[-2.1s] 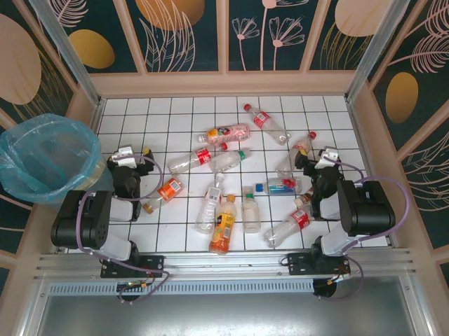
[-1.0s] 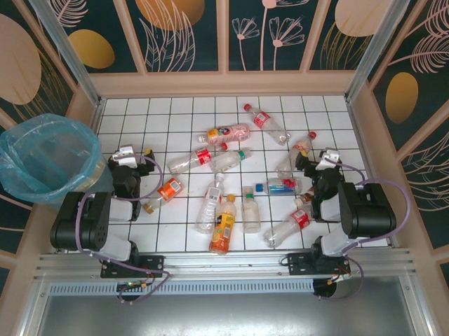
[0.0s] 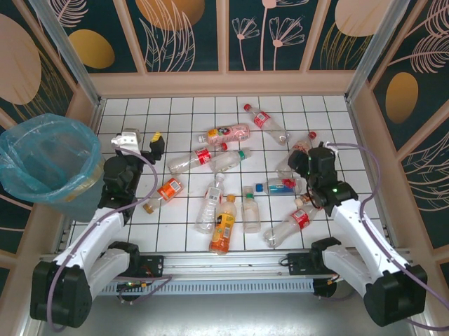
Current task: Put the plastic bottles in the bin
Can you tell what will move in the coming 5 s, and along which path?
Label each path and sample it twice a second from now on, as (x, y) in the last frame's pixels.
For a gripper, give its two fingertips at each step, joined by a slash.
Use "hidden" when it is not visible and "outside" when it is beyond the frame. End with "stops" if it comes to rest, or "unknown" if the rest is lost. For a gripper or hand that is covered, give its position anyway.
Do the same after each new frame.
clear cola bottle with red label: (288, 227) (288, 227) (288, 227) (288, 227) (288, 225) (287, 213) (264, 183) (226, 164) (208, 167) (189, 148) (140, 119)
robot's left gripper: (132, 131)/(157, 132) (162, 126)/(183, 135) (166, 130)/(187, 140) (169, 130)/(190, 140) (168, 132)/(188, 141) (166, 118)/(186, 127) (187, 98)/(201, 104) (198, 116)/(206, 123) (201, 124)/(206, 129) (197, 120)/(199, 121) (66, 58)/(74, 56)
robot's right gripper: (296, 155)/(314, 165) (266, 187)/(285, 195) (282, 205)/(303, 220) (283, 211)/(303, 229) (285, 213)/(298, 228) (289, 206)/(299, 217) (261, 176)/(273, 180) (219, 165)/(229, 160) (201, 172)/(208, 165) (196, 174)/(211, 160) (189, 153)/(207, 132)

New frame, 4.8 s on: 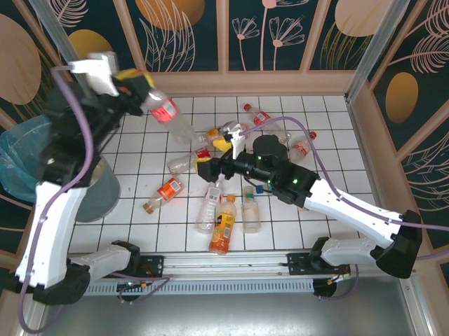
clear cola bottle with red label: (167, 114) (101, 127) (67, 144) hidden hidden hidden (65, 176) stops
robot's left gripper: (139, 72)/(145, 73) outside/(5, 81) (29, 112)/(37, 107) (25, 117)/(33, 112) (23, 107)/(31, 102) (44, 112)/(62, 103) (43, 104)/(63, 94) (95, 78)/(113, 73) (207, 90)/(223, 95) (228, 133)/(242, 142) (234, 129)/(248, 136)
robot's right gripper: (195, 161)/(213, 144) (161, 161)/(175, 135) (146, 190)/(157, 157) (142, 207)/(152, 172) (136, 220)/(143, 185) (140, 215)/(149, 180) (143, 207)/(155, 174) (193, 149)/(218, 135) (249, 159)/(270, 160) (267, 154)/(287, 155) (266, 129)/(288, 125)

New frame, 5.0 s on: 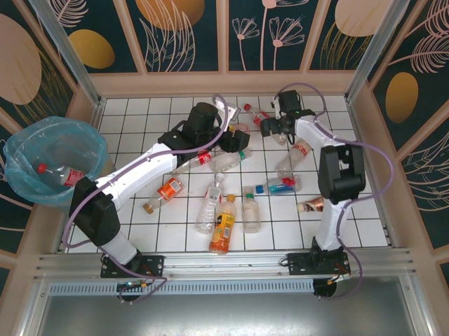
clear cola bottle with red label: (267, 124) (270, 120) (274, 113) (241, 116) (213, 128) (199, 141) (191, 151) (188, 153) (173, 147) (103, 133) (47, 162)
robot's left gripper: (234, 129)/(248, 136) (234, 129)/(248, 136) (229, 120)/(245, 127) (206, 63)/(222, 63) (195, 83)/(210, 81) (170, 100)/(181, 97) (160, 113)/(172, 107) (155, 122)/(169, 115) (166, 121)/(167, 121) (42, 104)/(48, 101) outside
robot's right gripper: (266, 129)/(289, 125) (267, 131)/(284, 125) (273, 126)/(284, 122) (245, 124)/(255, 119) (215, 152)/(224, 145) (202, 162)/(210, 153) (197, 172)/(205, 162) (195, 174)/(203, 163) (193, 173)/(204, 159) (171, 172)/(187, 144) (159, 194)/(170, 164)

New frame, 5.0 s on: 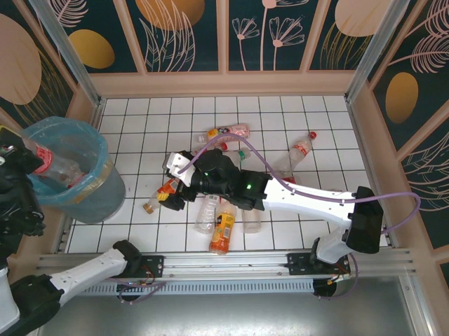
clear cola bottle with red label: (47, 162) (59, 162) (75, 141) hidden hidden (79, 165) (79, 166) (79, 167) hidden hidden hidden
robot's left gripper: outside (18, 139)/(27, 134) (20, 104)/(31, 99) (57, 73)/(67, 70) (25, 98)/(34, 94) (41, 124)/(61, 114) (36, 121)/(60, 109) (57, 89)/(77, 82) (146, 106)/(164, 107) (142, 118)/(163, 121) (133, 116)/(156, 120)
robot's right gripper: (159, 194)/(170, 164) (156, 202)/(166, 171) (153, 202)/(163, 171) (155, 203)/(165, 173) (156, 204)/(165, 174) (159, 206)/(168, 176) (156, 201)/(166, 172) (186, 148)/(205, 134) (194, 142)/(214, 143) (181, 155)/(200, 163) (181, 157)/(199, 168)

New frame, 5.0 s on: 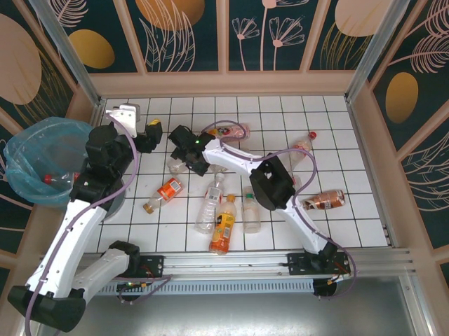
clear cola bottle with red label: (194, 157) (192, 155) (185, 146) (181, 140) (179, 141) (178, 141) (171, 135) (105, 127) hidden hidden hidden
pink-labelled bottle: (225, 134) (221, 128) (220, 121) (220, 118) (220, 123) (220, 127) stops
robot's left gripper: (133, 116)/(156, 120) (132, 115)/(155, 119) (128, 94)/(152, 94) (156, 88)/(175, 90) (171, 93)/(181, 96) (165, 93)/(177, 94) (165, 92)/(168, 92) (73, 77)/(80, 75) (4, 112)/(13, 107) outside/(6, 121) (6, 112)/(15, 106)
robot's right gripper: (181, 157)/(199, 168) (185, 158)/(196, 166) (173, 150)/(185, 153) (177, 150)/(185, 146) (174, 156)/(182, 150) (174, 155)/(181, 149) (173, 156)/(184, 145) (161, 142)/(180, 121) (163, 146)/(181, 123) (161, 152)/(178, 132) (160, 154)/(178, 133)

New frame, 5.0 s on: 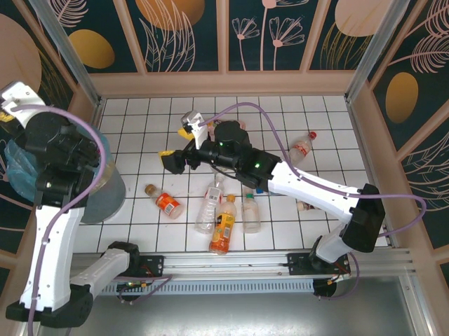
clear cola bottle with red label: hidden (53, 146) (53, 155) (54, 163) (55, 166) (56, 168) hidden hidden hidden (62, 171) (62, 171)
robot's left gripper: (6, 113)/(14, 106) (3, 95)/(12, 90) (26, 115)/(33, 111) (17, 131)/(24, 127) (28, 147)/(35, 142) (31, 155)/(46, 145) (10, 140)/(27, 127) (83, 99)/(101, 94) (180, 113)/(196, 117) (209, 125)/(222, 132) (206, 120)/(221, 126)
robot's right gripper: (161, 154)/(178, 133) (158, 153)/(176, 133) (157, 154)/(175, 135) (153, 157)/(171, 139) (154, 158)/(172, 140) (154, 159)/(172, 140) (154, 159)/(172, 141) (178, 124)/(202, 117) (221, 161)/(243, 155) (256, 168)/(278, 171) (289, 145)/(310, 157)

